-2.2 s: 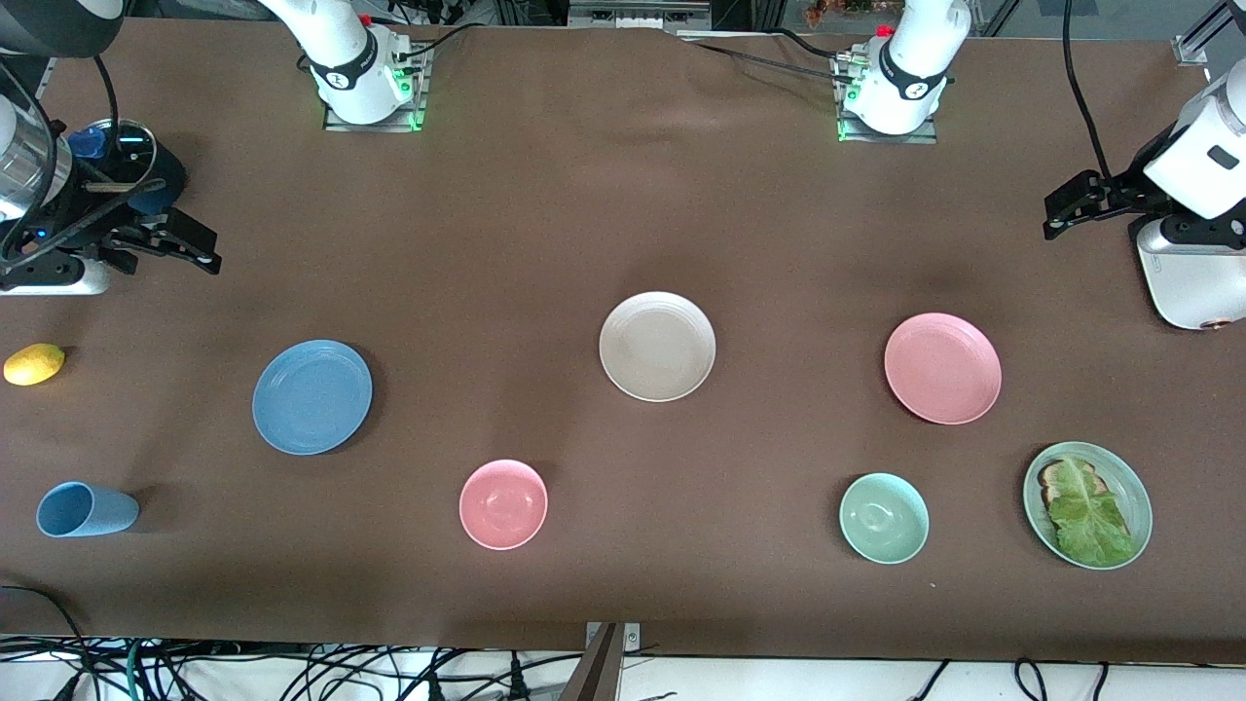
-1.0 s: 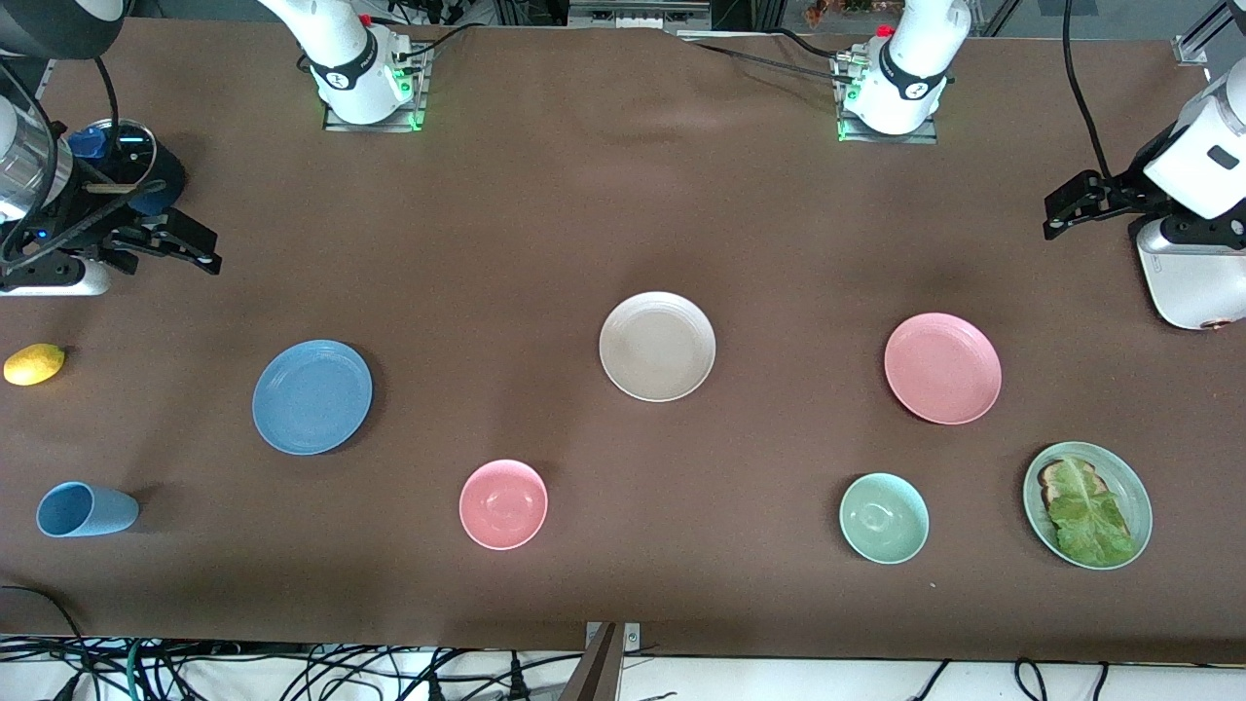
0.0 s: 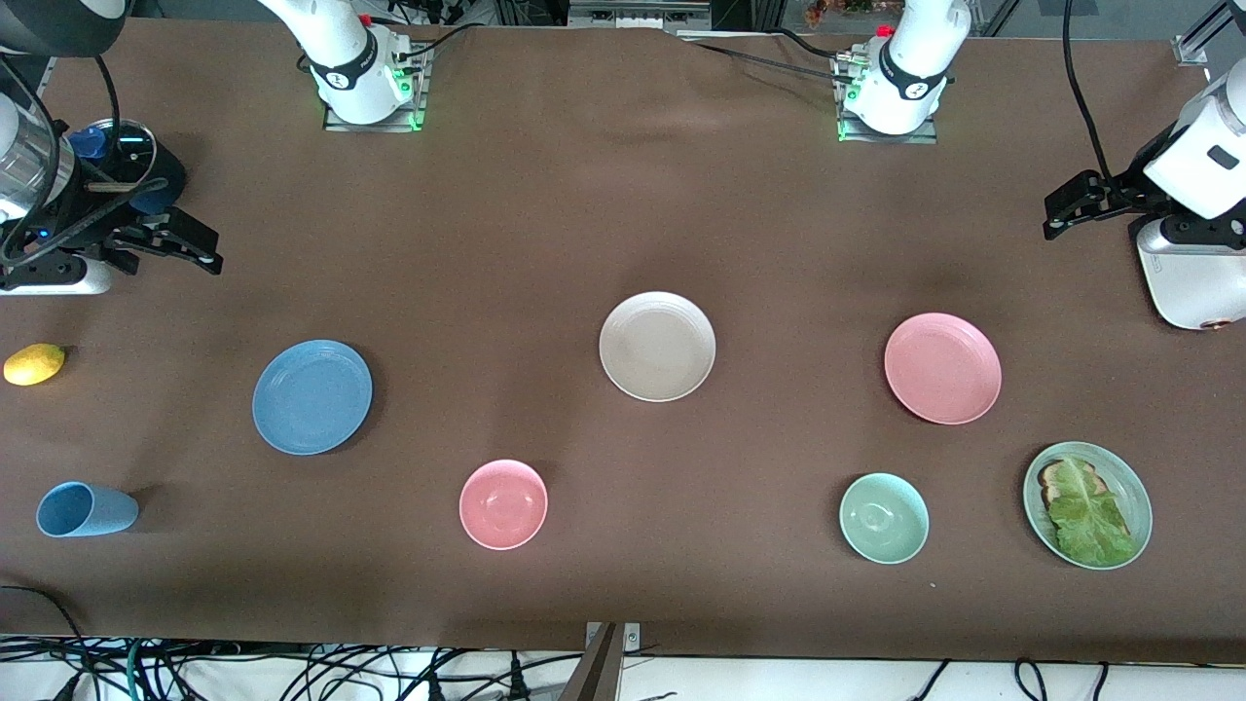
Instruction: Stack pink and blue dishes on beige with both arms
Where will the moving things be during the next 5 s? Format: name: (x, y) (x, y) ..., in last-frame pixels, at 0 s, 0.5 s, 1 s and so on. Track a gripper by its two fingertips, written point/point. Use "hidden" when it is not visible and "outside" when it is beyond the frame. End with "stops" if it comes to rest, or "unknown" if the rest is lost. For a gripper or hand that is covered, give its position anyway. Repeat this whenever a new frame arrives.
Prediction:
robot's left gripper: (1049, 232)/(1128, 233) (1049, 232)/(1128, 233) (1049, 232)/(1128, 233) (1049, 232)/(1128, 233) (1049, 232)/(1127, 233) (1043, 237)/(1121, 238) (1052, 283)/(1118, 274) (1038, 327)/(1095, 321) (986, 336)/(1037, 337) (963, 342)/(1011, 348) (975, 347)/(993, 350)

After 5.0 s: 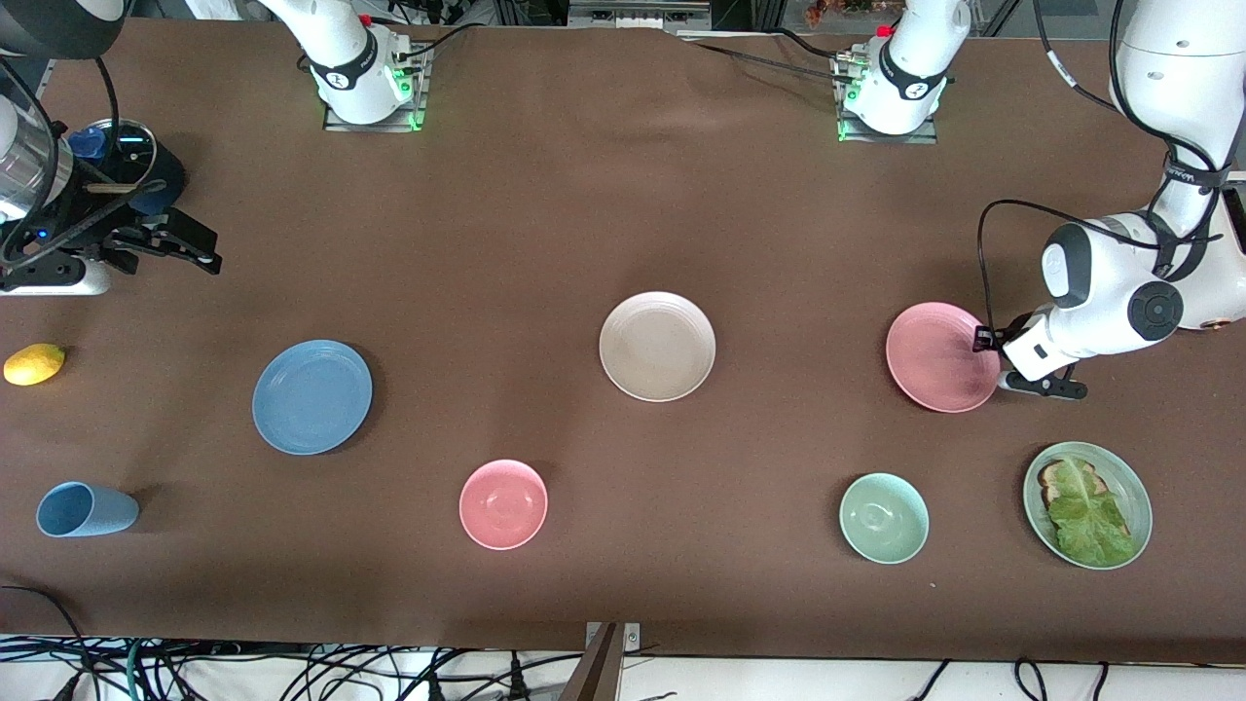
pink plate: (942, 356) (935, 349) (914, 352) (881, 351) (806, 354) (735, 351) (687, 345) (669, 339) (658, 345) stops
robot's left gripper: (976, 347)/(993, 350) (990, 348)/(996, 349) (969, 348)/(972, 348) (939, 343)/(942, 343) (865, 338)/(868, 338) (788, 335)/(791, 334) (730, 325)/(733, 325) (720, 323)/(723, 322) (707, 326)/(730, 323) (726, 352)/(778, 341) (815, 369)/(869, 356)

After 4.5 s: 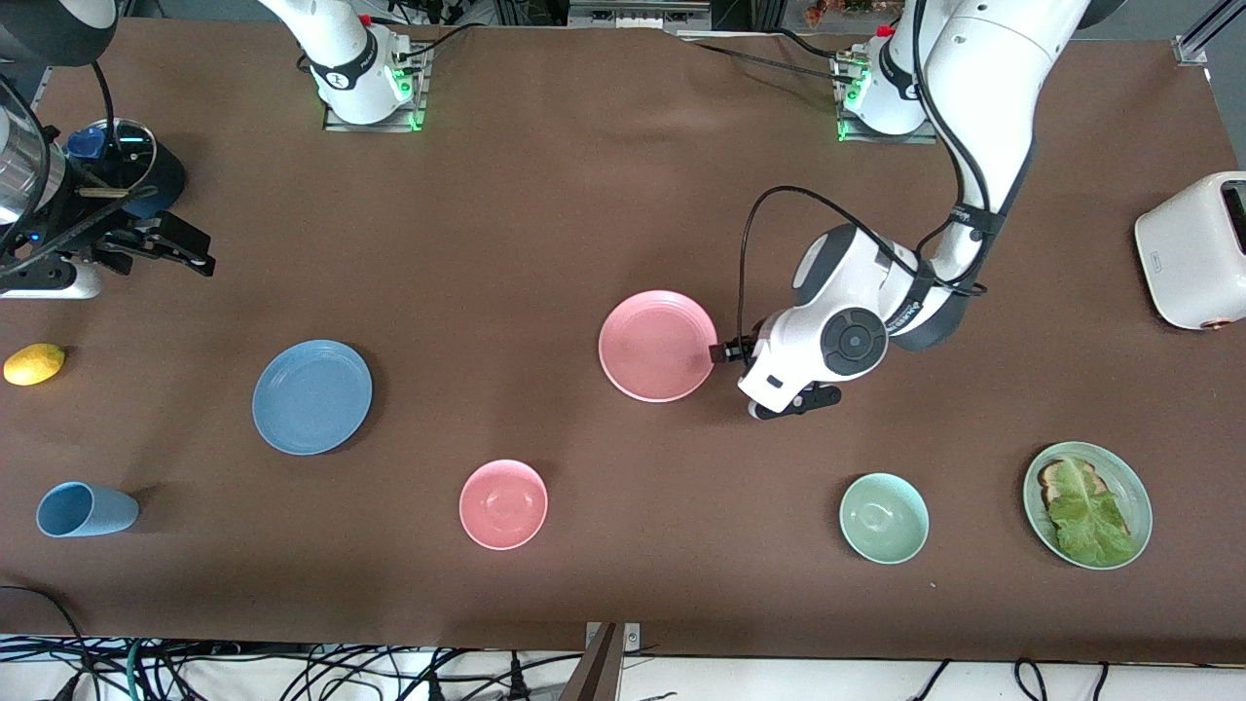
robot's left gripper: (723, 351)/(775, 340) (810, 368)/(864, 356) (904, 368)/(959, 362) (985, 347)/(1048, 348) (1047, 301)/(1121, 304) (1055, 277)/(1130, 280) (1052, 271)/(1130, 275) stops
robot's right gripper: (132, 267)/(207, 269) (132, 267)/(207, 269) (129, 279)/(205, 280) (184, 316)/(254, 316) (191, 334)/(259, 334) (169, 351)/(234, 350) (194, 391)/(252, 389) (211, 411)/(266, 410) (221, 415)/(267, 413) (231, 408)/(273, 407) (252, 404)/(267, 403)

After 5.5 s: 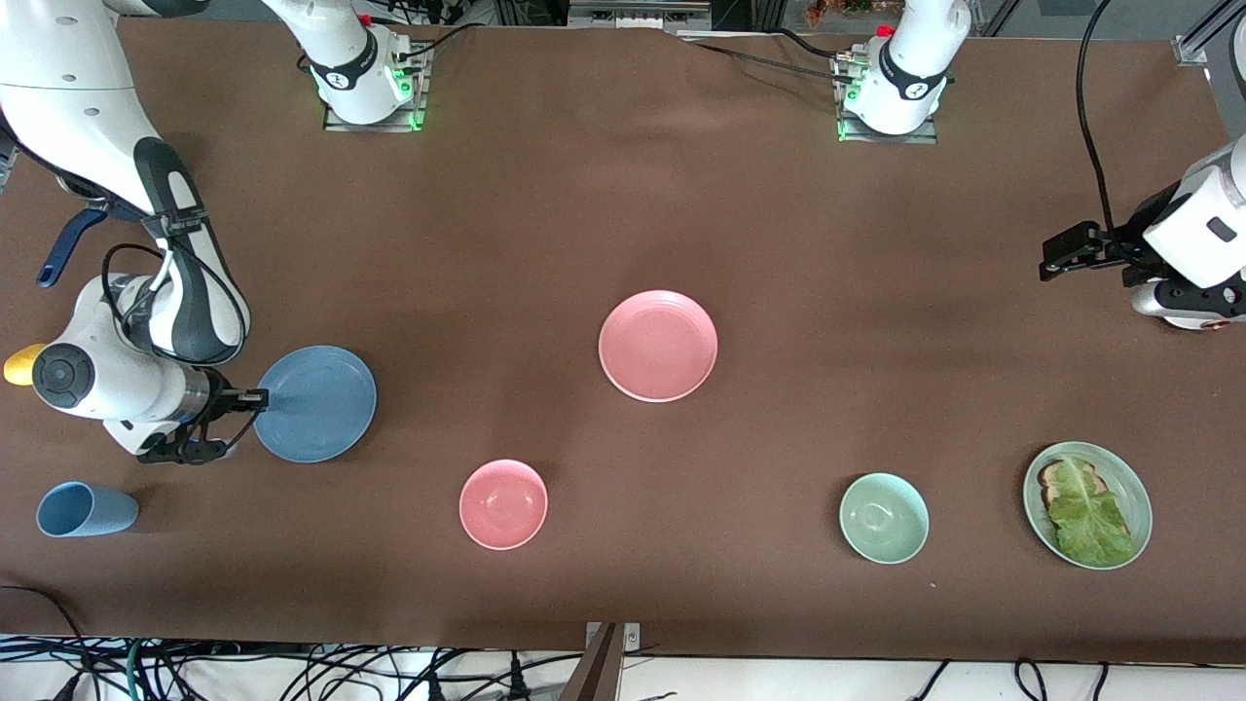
blue plate: (315, 403) (330, 405) (390, 386) (504, 371) (602, 358) (643, 344) (664, 329) (660, 327) (657, 334) stops
robot's right gripper: (254, 406)/(258, 406) (261, 408)/(263, 408) (300, 391)/(303, 391) (437, 371)/(440, 371) (555, 350)/(558, 350) (584, 326)/(587, 326) (612, 307)/(614, 307) (602, 309)/(605, 310) (602, 314)/(604, 315) (598, 314)/(618, 319) (556, 314)/(607, 328)

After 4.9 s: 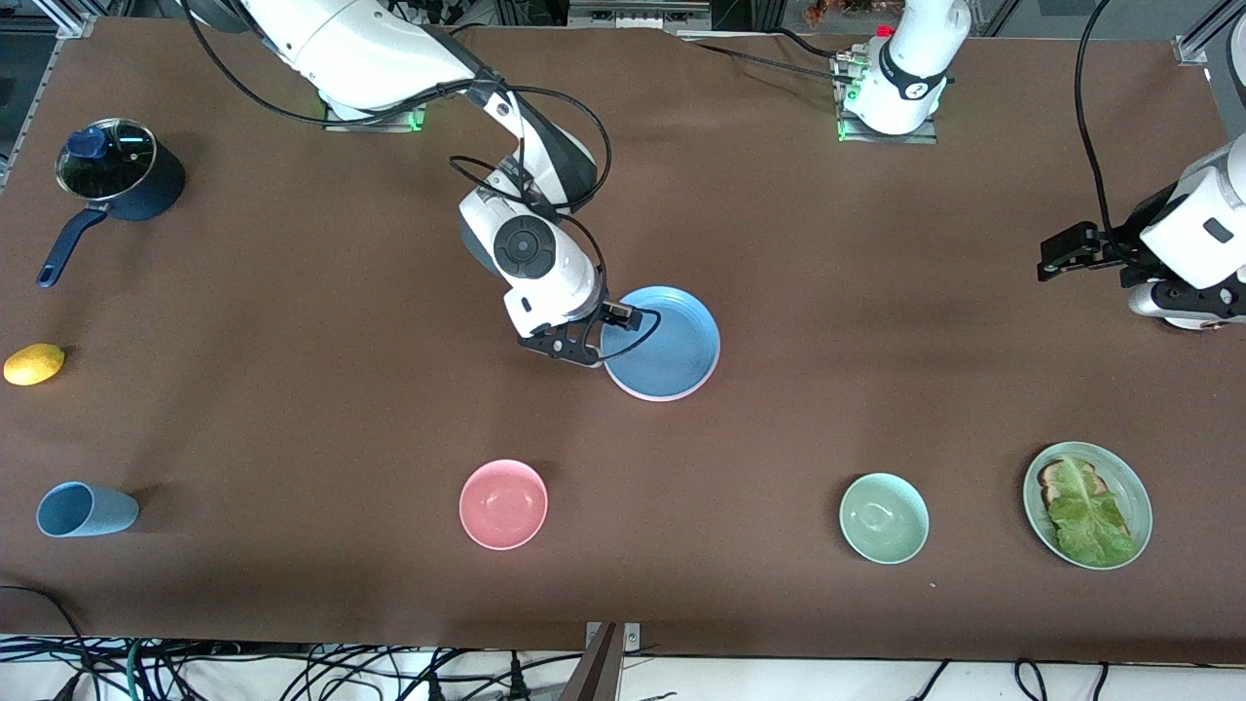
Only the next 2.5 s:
robot's right gripper: (580, 313)/(623, 325) (421, 352)/(481, 361) (240, 330)/(311, 334) (157, 234)/(239, 231) (125, 213)/(209, 205) (124, 218)/(208, 211)

